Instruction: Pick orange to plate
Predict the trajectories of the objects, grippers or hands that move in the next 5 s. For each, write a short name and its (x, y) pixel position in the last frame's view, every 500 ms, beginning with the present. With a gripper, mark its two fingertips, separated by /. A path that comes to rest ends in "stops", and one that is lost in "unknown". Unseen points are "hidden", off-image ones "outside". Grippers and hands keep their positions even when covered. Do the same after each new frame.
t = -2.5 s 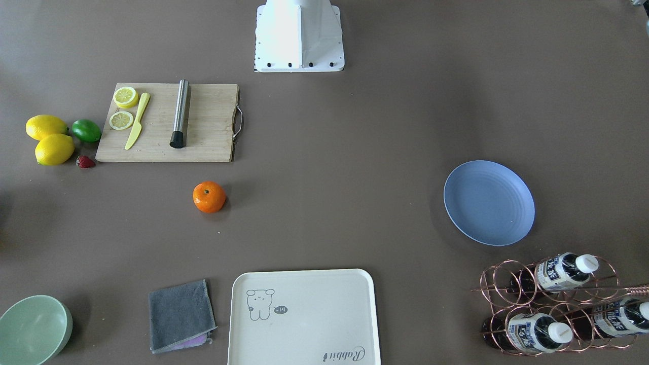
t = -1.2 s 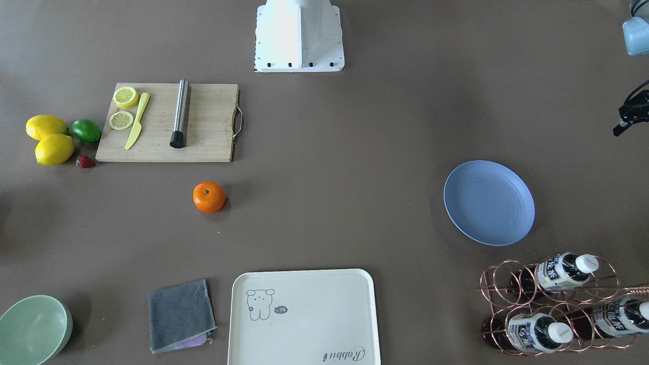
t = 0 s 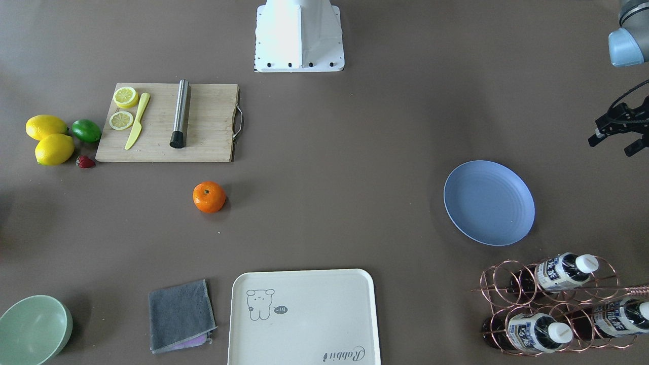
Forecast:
blue plate: (489, 203) (489, 203) (489, 203) (489, 203) (489, 202) (489, 201) (477, 197) (465, 192) (439, 183) (379, 164) (320, 145)
robot's left gripper: (620, 153)/(587, 144) (608, 160)/(574, 153) (557, 191)/(525, 185) (533, 204)/(503, 198) (528, 204)/(506, 200) (522, 204)/(511, 202) (515, 202)/(510, 201) (512, 197)/(511, 197) (486, 185)/(484, 185) (404, 163)/(403, 163) (357, 148)/(356, 148)
robot's right gripper: outside outside outside outside outside outside outside outside outside (7, 162)/outside (141, 168)/(97, 172)

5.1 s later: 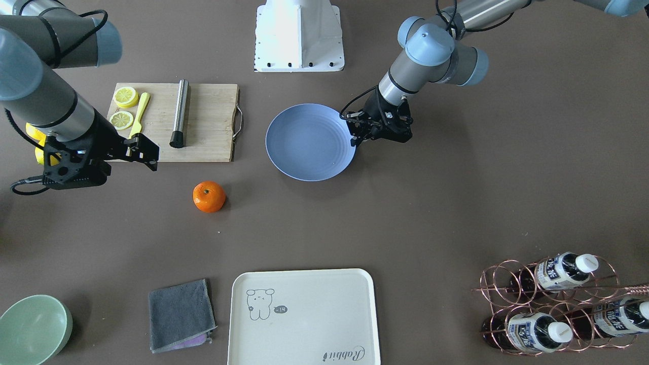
orange: (209, 197) (209, 197) (209, 197) (209, 198) (223, 188) (257, 162) (291, 136) (297, 135) (302, 136) stops
robot's left gripper: (354, 147)/(352, 147) (348, 144)/(346, 144) (349, 145)/(347, 144) (350, 145)/(348, 144) (350, 145)/(349, 145) (359, 149)/(346, 146) (395, 163)/(364, 156) (403, 165)/(372, 158) (404, 165)/(372, 158) (408, 167)/(376, 160) (459, 175)/(425, 167)
robot's right gripper: (153, 169)/(110, 173) (206, 193)/(168, 197) (220, 194)/(184, 197) (224, 193)/(190, 195) (228, 193)/(199, 196) (265, 161)/(236, 162) (313, 128)/(286, 129) (317, 132)/(291, 132) (317, 134)/(291, 134) (319, 131)/(286, 131) (240, 145)/(202, 146)

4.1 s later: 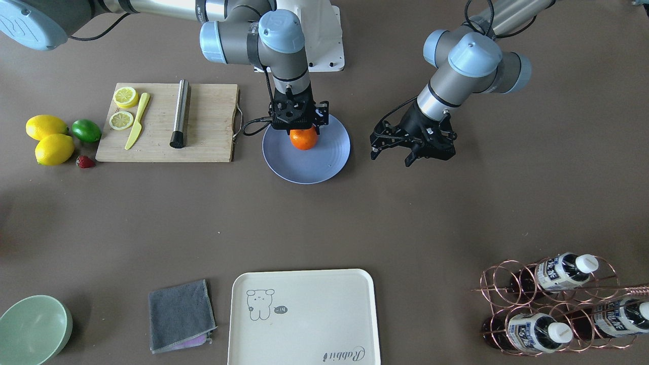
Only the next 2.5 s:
robot's left gripper: (404, 165)/(372, 159) (414, 168)/(382, 162) (483, 178)/(448, 170) (610, 171)/(571, 161) outside/(632, 139) outside/(646, 139)
robot's right gripper: (317, 133)/(291, 134) (315, 131)/(282, 131) (202, 152)/(162, 154) outside outside outside

